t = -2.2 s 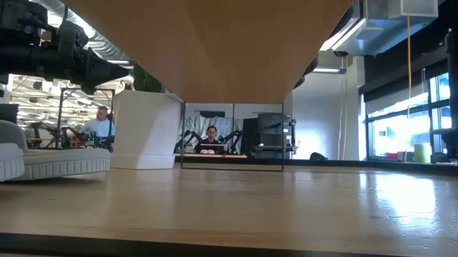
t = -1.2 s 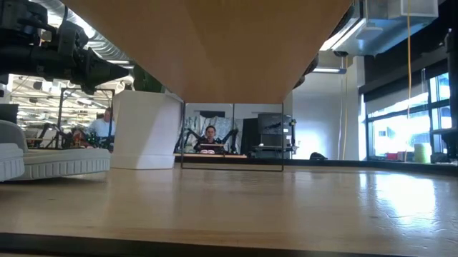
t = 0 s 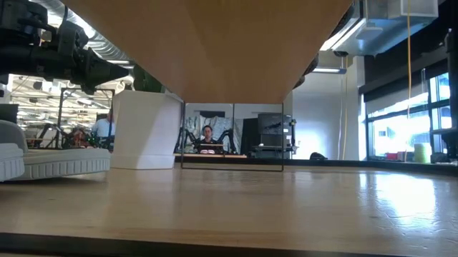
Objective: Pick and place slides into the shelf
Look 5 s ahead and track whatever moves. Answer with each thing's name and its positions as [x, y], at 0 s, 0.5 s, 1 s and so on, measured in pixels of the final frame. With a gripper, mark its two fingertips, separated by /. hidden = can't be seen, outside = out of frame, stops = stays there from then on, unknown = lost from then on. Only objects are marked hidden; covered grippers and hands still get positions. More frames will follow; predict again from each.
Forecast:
robot's left gripper: [125, 71]/[125, 71] [125, 69]/[125, 69] [125, 69]/[125, 69] [125, 69]/[125, 69] [125, 68]/[125, 68] [122, 63]/[113, 52] [98, 18]/[76, 2] [89, 8]/outside [100, 1]/outside [77, 30]/[71, 10] outside
robot's right gripper: outside outside/[396, 2] [358, 48]/[362, 58] [351, 98]/[356, 104] [345, 107]/[352, 111] stops

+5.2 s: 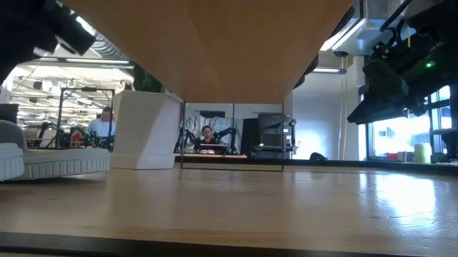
light gray slide sandal: [49, 157] [49, 157] [49, 157] [49, 157] [49, 157] [49, 157] [48, 155] [44, 157] [41, 156] [41, 150] [43, 141]

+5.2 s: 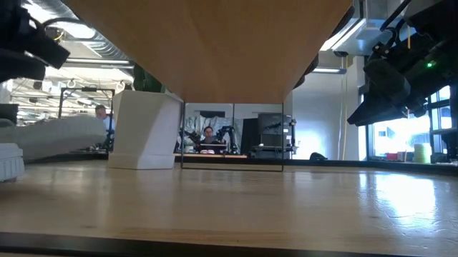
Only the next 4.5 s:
light gray slide sandal: [44, 138] [32, 96] [19, 55] [9, 21] hidden hidden hidden hidden hidden hidden
robot's left gripper: outside [5, 68]/[5, 69] [2, 50]/[2, 50] outside outside outside outside outside outside outside
robot's right gripper: [342, 110]/[348, 112] [342, 110]/[348, 112] [342, 110]/[348, 112] [341, 110]/[348, 112] [342, 111]/[348, 114] [340, 109]/[347, 113] [334, 103]/[341, 109] [333, 102]/[339, 107] [328, 62]/[332, 70] [354, 0]/[349, 19]

